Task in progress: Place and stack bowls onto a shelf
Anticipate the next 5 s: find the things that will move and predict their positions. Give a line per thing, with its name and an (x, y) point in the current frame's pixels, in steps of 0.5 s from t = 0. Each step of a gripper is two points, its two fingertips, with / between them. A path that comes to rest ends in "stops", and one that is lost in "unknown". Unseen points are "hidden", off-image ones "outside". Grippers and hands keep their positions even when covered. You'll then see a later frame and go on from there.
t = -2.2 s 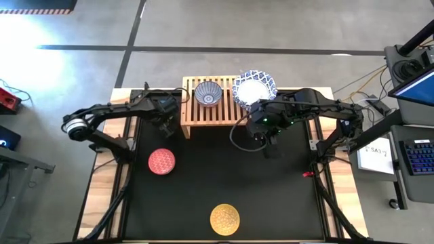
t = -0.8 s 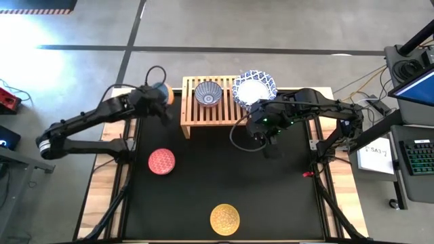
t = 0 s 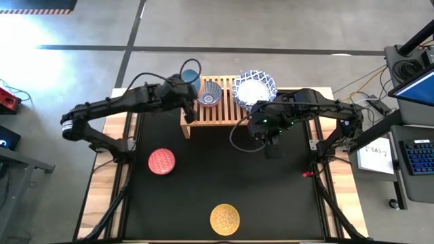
blue and orange bowl: (190, 82) (195, 84) (201, 85) (206, 87) stops
left gripper: (194, 94)/(190, 90) (199, 96)/(194, 92) (203, 98)/(199, 94) (207, 100)/(203, 95) (207, 101)/(202, 94) (206, 104)/(200, 92) (198, 116)/(193, 102) (186, 143)/(181, 129) (174, 170)/(170, 155) (166, 181)/(163, 167) (163, 178)/(161, 165)

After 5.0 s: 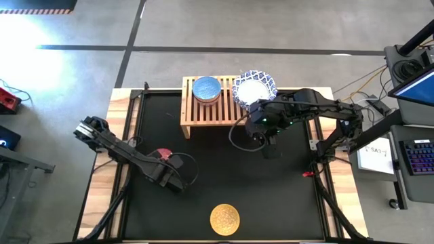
red patterned bowl: (161, 161) (161, 160) (164, 164) (195, 166) (213, 164) (223, 166) (228, 168) (229, 170) (231, 173) (231, 169) (231, 165)
left gripper: (163, 178)/(161, 165) (161, 174)/(161, 169) (163, 177)/(163, 172) (190, 179)/(191, 174) (205, 177)/(207, 173) (213, 177)/(215, 173) (216, 178)/(219, 175) (217, 180)/(220, 176) (218, 182)/(221, 178) (216, 179)/(220, 174) (214, 180)/(221, 167)
right gripper: (258, 143)/(260, 127) (258, 143)/(260, 127) (257, 143)/(259, 127) (255, 142)/(257, 126) (253, 145)/(254, 129) (250, 158)/(249, 142) (248, 165)/(245, 150) (244, 168)/(242, 154) (241, 171)/(239, 158) (240, 167)/(237, 162) (241, 164)/(237, 161)

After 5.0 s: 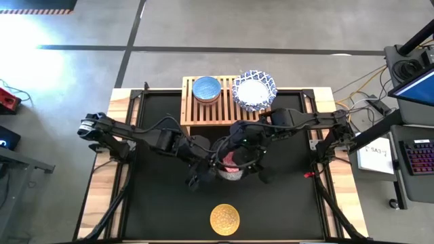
red patterned bowl: (231, 165) (235, 164) (237, 152) (235, 133) (223, 110) (211, 87) (208, 83) (208, 84) stops
left gripper: (214, 180)/(221, 167) (214, 176)/(221, 163) (217, 165)/(221, 151) (209, 148)/(210, 134) (202, 144)/(202, 129) (195, 140)/(194, 125) (190, 141)/(188, 126) (190, 141)/(188, 126) (190, 142)/(188, 127) (191, 143)/(189, 128) (195, 159)/(194, 144)
right gripper: (241, 164)/(237, 161) (243, 162)/(240, 159) (247, 150)/(243, 146) (245, 134)/(242, 131) (234, 115)/(231, 111) (222, 95)/(219, 91) (218, 91)/(216, 87) (219, 93)/(216, 87) (223, 98)/(221, 88) (227, 104)/(227, 89) (235, 130)/(236, 114)

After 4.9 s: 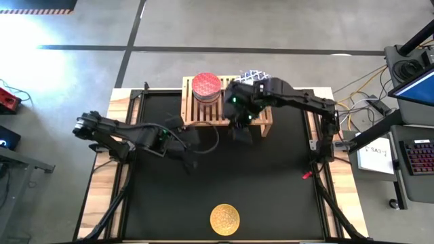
yellow patterned bowl: (224, 220) (224, 220) (224, 220) (225, 220) (225, 220) (223, 222) (222, 224) (221, 220) (216, 190) (203, 121) (201, 79)
left gripper: (195, 152)/(193, 137) (200, 184)/(200, 170) (210, 209)/(211, 195) (210, 219)/(217, 208) (210, 220)/(219, 212) (211, 216)/(216, 214) (212, 218)/(216, 216) (210, 215)/(214, 213) (204, 188)/(208, 186) (189, 127)/(193, 125) (191, 89)/(195, 85)
right gripper: (232, 122)/(233, 106) (247, 160)/(247, 144) (256, 184)/(253, 168) (263, 196)/(257, 181) (265, 200)/(258, 186) (265, 201)/(258, 186) (264, 201)/(258, 186) (264, 201)/(258, 186) (267, 197)/(261, 183) (269, 183)/(264, 168) (273, 165)/(271, 150)

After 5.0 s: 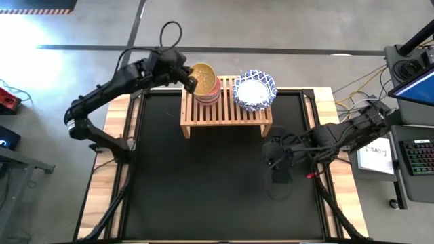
left gripper: (191, 89)/(195, 85) (196, 85)/(200, 81) (195, 87)/(199, 82) (195, 89)/(199, 84) (186, 92)/(191, 84) (177, 95)/(183, 85) (174, 102)/(178, 91) (177, 116)/(180, 107) (181, 129)/(181, 123) (185, 141)/(185, 136) (185, 143)/(184, 138)
right gripper: (273, 165)/(271, 150) (274, 167)/(273, 152) (274, 168)/(273, 153) (275, 169)/(273, 154) (273, 168)/(270, 155) (272, 167)/(267, 156) (270, 165)/(265, 156) (268, 162)/(265, 154) (266, 159)/(265, 151) (267, 155)/(267, 148) (267, 155)/(266, 148)

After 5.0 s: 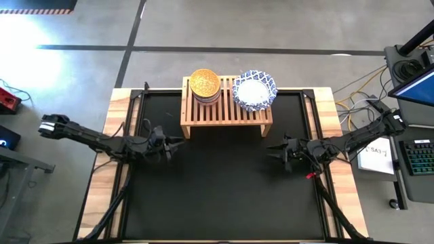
left gripper: (185, 143)/(184, 138) (181, 140)/(180, 135) (177, 137)/(176, 132) (172, 134)/(172, 129) stops
right gripper: (267, 155)/(266, 148) (267, 155)/(266, 148) (267, 155)/(266, 148) (267, 155)/(266, 148) (267, 155)/(266, 148) (267, 155)/(266, 147) (268, 154)/(267, 147) (278, 149)/(277, 140) (283, 145)/(282, 136) stops

